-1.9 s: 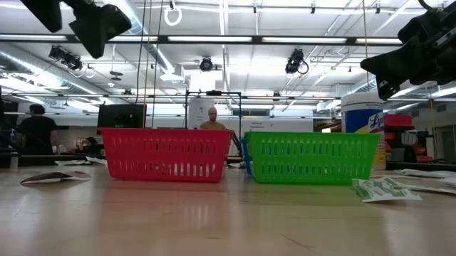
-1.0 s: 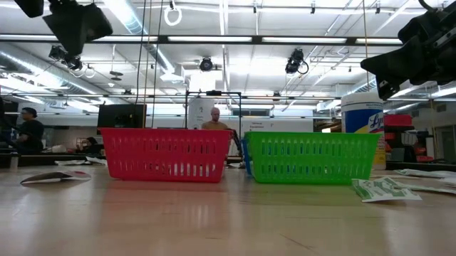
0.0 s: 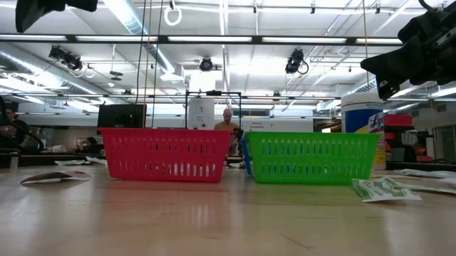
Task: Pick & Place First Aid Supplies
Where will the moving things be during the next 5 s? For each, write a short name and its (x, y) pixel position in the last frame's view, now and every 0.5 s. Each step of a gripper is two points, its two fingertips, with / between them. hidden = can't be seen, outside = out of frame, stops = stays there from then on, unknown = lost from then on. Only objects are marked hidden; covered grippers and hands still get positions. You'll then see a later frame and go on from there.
robot's left gripper: (18, 29)/outside outside outside outside outside (2, 152)/outside outside outside outside outside (13, 95)/outside

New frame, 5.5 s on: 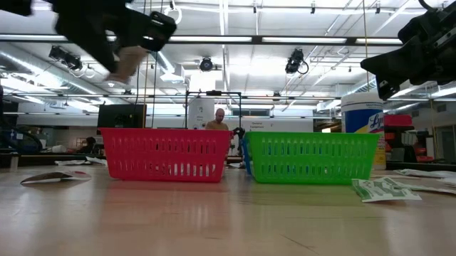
tan first aid packet: (126, 65) (167, 80) (181, 110) hidden hidden hidden hidden hidden hidden hidden hidden
robot's left gripper: (135, 73)/(118, 71) (171, 83)/(160, 81) (180, 112)/(172, 111) (175, 146)/(167, 146) (175, 146)/(167, 146) (182, 136)/(165, 129) (168, 80)/(142, 68) (111, 73)/(69, 60) (84, 94)/(34, 75) (81, 116)/(11, 95) (79, 128)/(11, 110)

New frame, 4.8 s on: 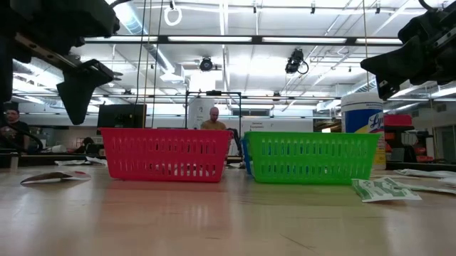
tan first aid packet: (56, 177) (56, 177) (56, 177) (56, 177) (56, 177) (56, 177) (58, 176) (62, 173) (51, 161) (73, 113) (95, 65)
robot's left gripper: (80, 123)/(9, 99) (90, 130)/(26, 116) (88, 150)/(19, 143) (89, 165)/(26, 167) (87, 168)/(25, 170) (86, 175)/(24, 182) (79, 177)/(31, 181) (76, 177)/(34, 181) (70, 165)/(23, 165) (75, 127)/(32, 115) (115, 82)/(82, 64)

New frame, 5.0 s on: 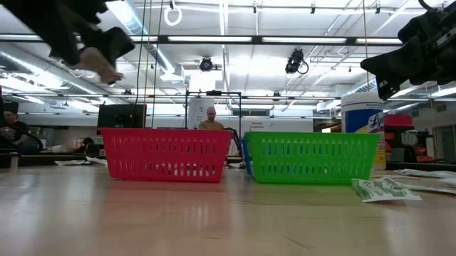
tan first aid packet: (95, 65) (119, 102) (142, 138) (153, 160) (154, 164) stops
robot's left gripper: (115, 82)/(82, 64) (161, 90)/(147, 81) (163, 132)/(151, 130) (162, 122)/(137, 119) (127, 74)/(79, 52) (38, 57)/outside (24, 92)/outside outside outside outside outside

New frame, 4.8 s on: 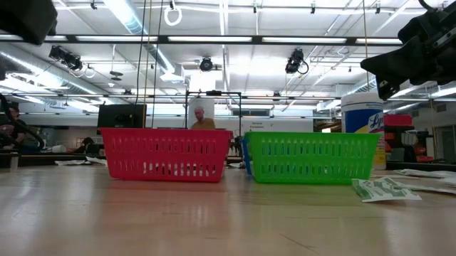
tan first aid packet: hidden hidden hidden hidden hidden hidden hidden (139, 75) (170, 91) (177, 109) (178, 128)
robot's left gripper: outside outside outside outside outside outside (61, 77)/(44, 67) (144, 81)/(137, 78) (171, 95)/(168, 94) (180, 113)/(179, 113) (177, 118)/(173, 116)

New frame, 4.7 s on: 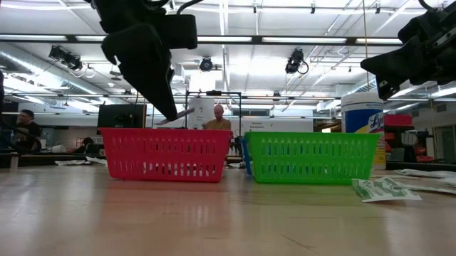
tan first aid packet: (175, 117) (180, 135) (181, 139) stops
robot's left gripper: (175, 119)/(173, 118) (177, 119)/(171, 115) (150, 88)/(136, 70) (91, 79)/(72, 64) (11, 128)/outside outside outside outside outside outside (13, 141)/(5, 139)

